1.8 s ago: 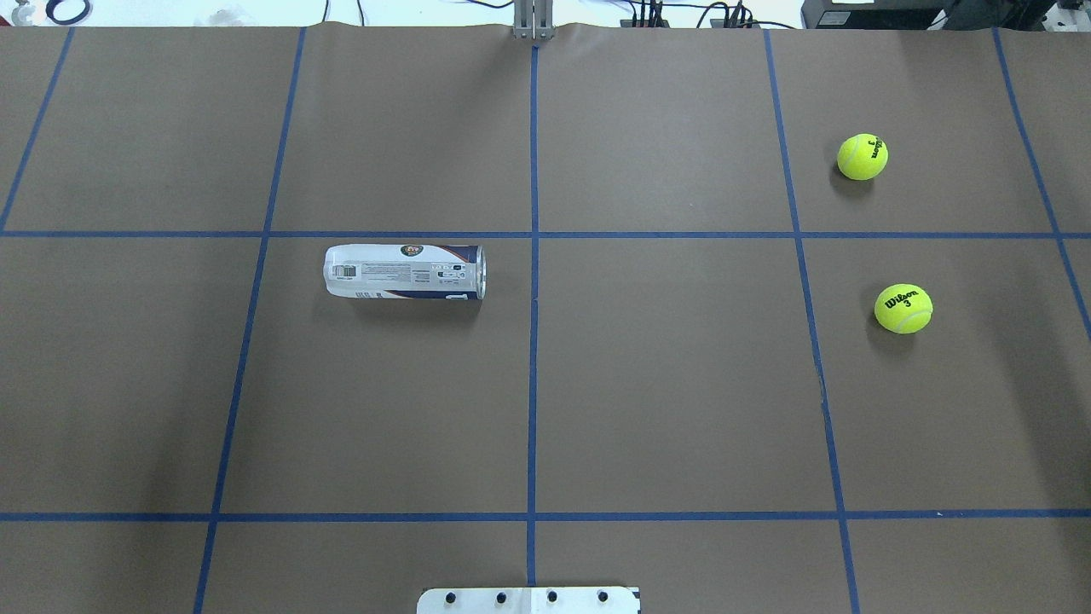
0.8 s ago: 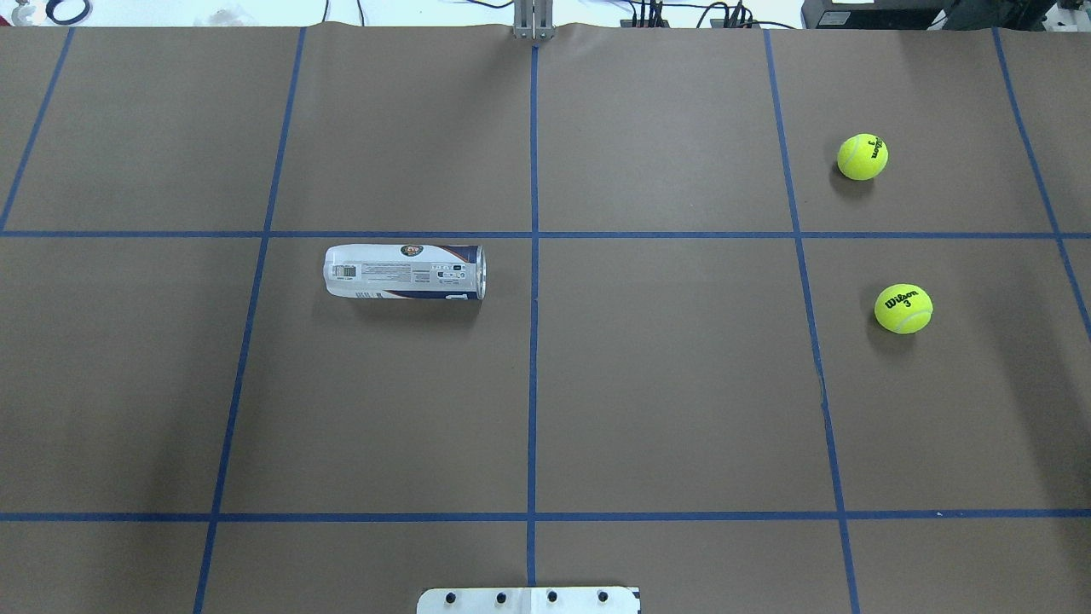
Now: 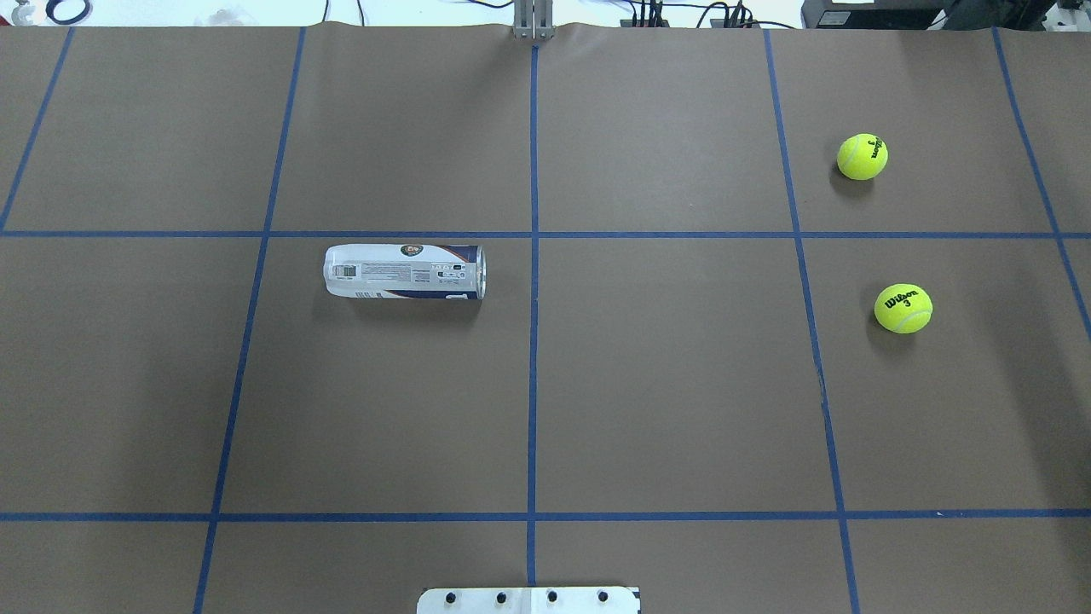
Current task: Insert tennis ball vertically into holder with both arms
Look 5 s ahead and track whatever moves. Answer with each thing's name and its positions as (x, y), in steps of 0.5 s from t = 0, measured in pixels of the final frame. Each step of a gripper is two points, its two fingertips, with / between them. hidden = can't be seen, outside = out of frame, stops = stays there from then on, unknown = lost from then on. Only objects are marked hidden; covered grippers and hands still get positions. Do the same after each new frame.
robot's left gripper: outside outside/(38, 164) (137, 135)/(163, 178) (294, 140)/(316, 199) (396, 184)/(412, 246) (462, 207)/(474, 271) (475, 210)/(479, 273) (472, 206)/(473, 268) (475, 220)/(475, 279) (478, 230)/(477, 290) (478, 239)/(478, 299)

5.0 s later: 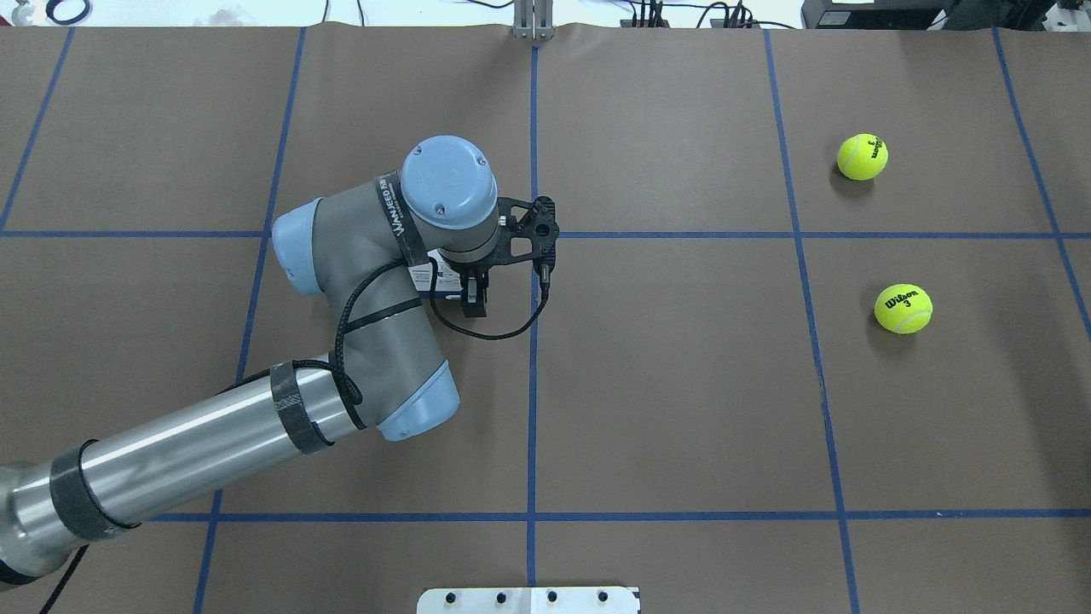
white and blue tennis ball can: (404, 271) (404, 271) (404, 271) (405, 271) (413, 267) (456, 255) (515, 234) (545, 218) (522, 212) (474, 216) (466, 223)
robot's left gripper: (479, 240)/(478, 299) (479, 242)/(478, 302) (479, 242)/(478, 301) (479, 244)/(478, 299) (486, 241)/(486, 290) (524, 204)/(533, 259) (546, 162)/(578, 213) (543, 135)/(583, 176) (500, 139)/(538, 180) (443, 148)/(479, 186) (439, 159)/(473, 200)

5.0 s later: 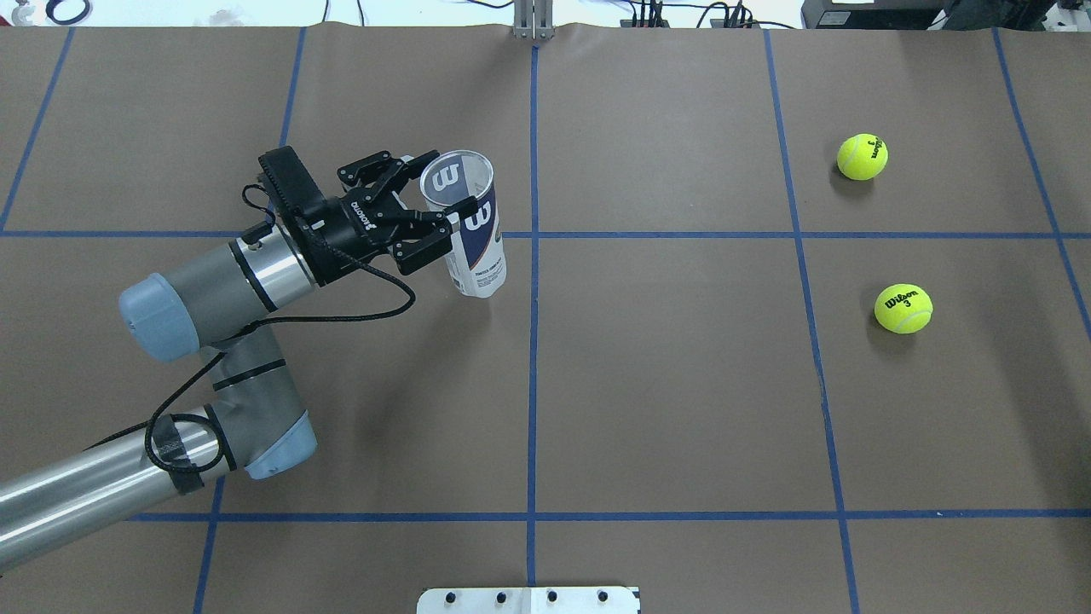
white and blue tennis ball can: (467, 223) (488, 239) (498, 247) (501, 251) stops
robot's left gripper: (443, 160)/(476, 201) (471, 178)/(504, 220) (481, 186)/(514, 228) (484, 190)/(516, 233) (482, 192)/(515, 235) (477, 192)/(512, 239) (477, 192)/(512, 240) (479, 183)/(519, 237) (465, 169)/(505, 227) (372, 192)/(406, 249) (368, 226)/(400, 278)

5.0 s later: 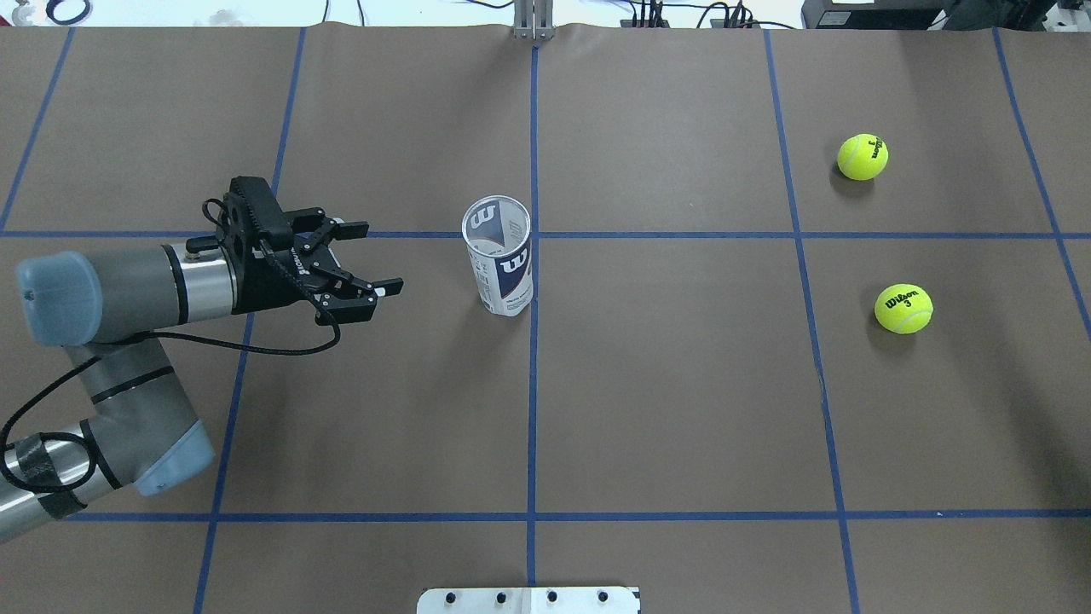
yellow Wilson tennis ball: (903, 309) (903, 309) (903, 309) (903, 309) (903, 309) (903, 309) (903, 309) (903, 309) (897, 309) (898, 279) (881, 248)
robot's left gripper: (370, 230)/(401, 282) (406, 251)/(436, 302) (441, 256)/(471, 306) (441, 258)/(472, 308) (440, 258)/(470, 308) (439, 259)/(470, 308) (438, 258)/(468, 307) (437, 257)/(468, 306) (436, 256)/(467, 305) (435, 259)/(466, 308) (451, 257)/(482, 304)
robot's right gripper: outside (1059, 284)/outside (982, 302)/(1047, 292) (918, 303)/(980, 294) (896, 298)/(958, 286) (878, 285)/(939, 272) (882, 297)/(943, 285) (873, 318)/(932, 304) (872, 322)/(923, 311) (872, 293)/(916, 284) (853, 261)/(900, 252)

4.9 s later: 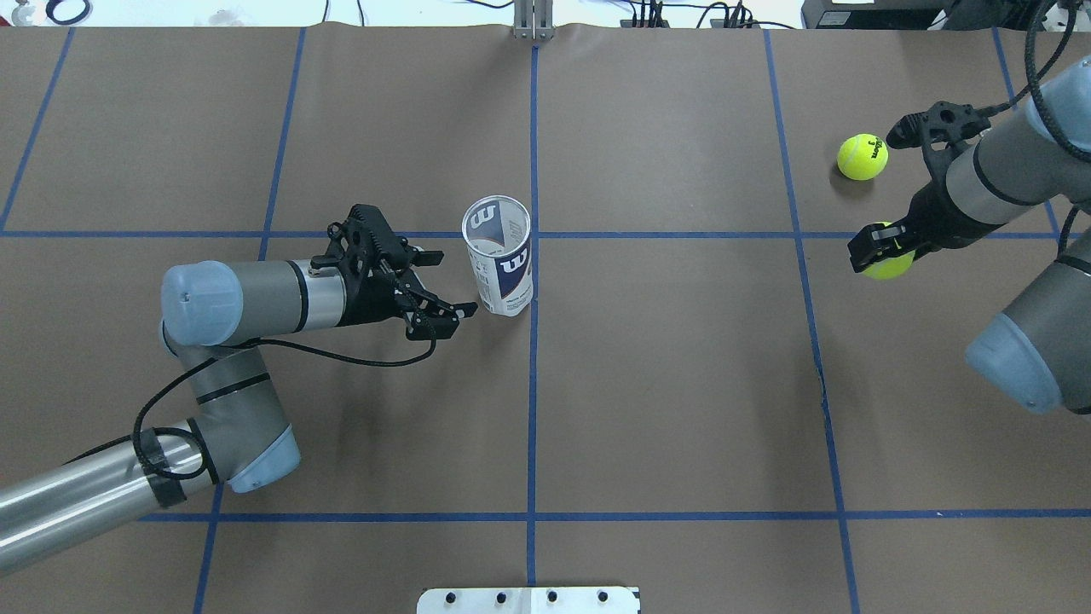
yellow Wilson tennis ball: (883, 251) (872, 237) (866, 230) (864, 226) (855, 217) (838, 204) (798, 190) (730, 173) (641, 157) (555, 149) (517, 163)
robot's left gripper: (443, 259)/(474, 307) (477, 250)/(510, 296) (478, 251)/(512, 297) (485, 253)/(519, 300) (489, 255)/(524, 300) (496, 253)/(532, 298) (499, 252)/(535, 297) (501, 252)/(535, 294) (503, 253)/(535, 292) (508, 250)/(540, 290) (511, 248)/(543, 288)
robot's right gripper: (857, 266)/(904, 256) (842, 250)/(888, 240) (840, 245)/(886, 235) (838, 243)/(885, 232) (827, 232)/(873, 221) (815, 222)/(862, 212) (779, 205)/(827, 198) (709, 188)/(759, 188) (611, 157)/(667, 169) (508, 154)/(567, 172) (477, 165)/(535, 180)

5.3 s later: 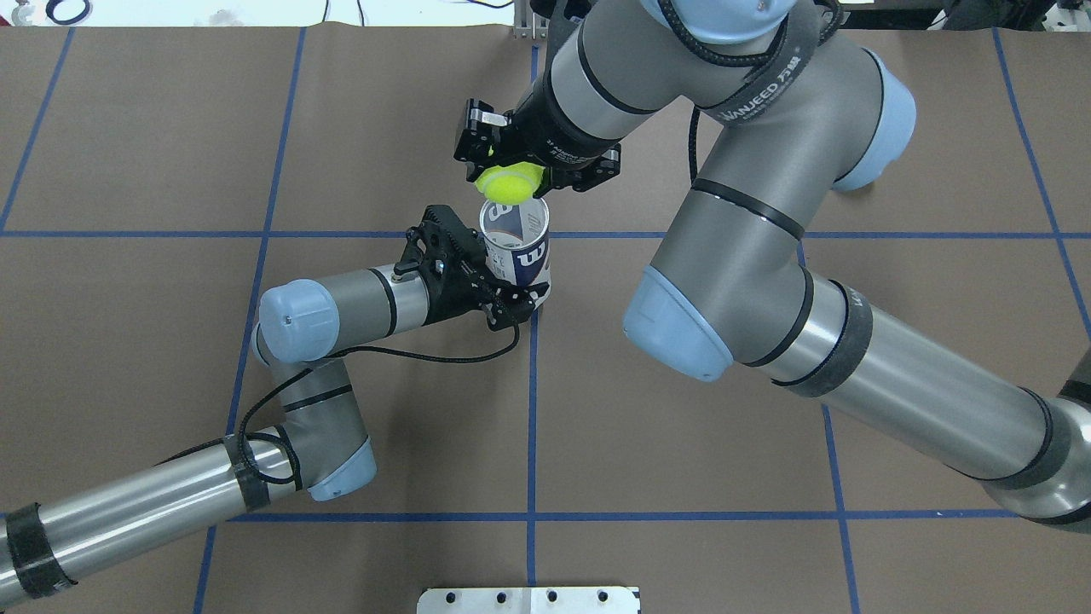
yellow Wilson tennis ball: (510, 172) (511, 184) (511, 194) (518, 243) (526, 278) stops
robot's right gripper: (476, 178)/(533, 192) (480, 192)/(536, 205) (484, 195)/(539, 208) (474, 184)/(551, 203) (469, 179)/(548, 199) (473, 172)/(553, 194) (547, 147)/(624, 164) (685, 104)/(756, 102) (835, 96)/(897, 75) (839, 133)/(893, 114) (838, 162)/(891, 143)

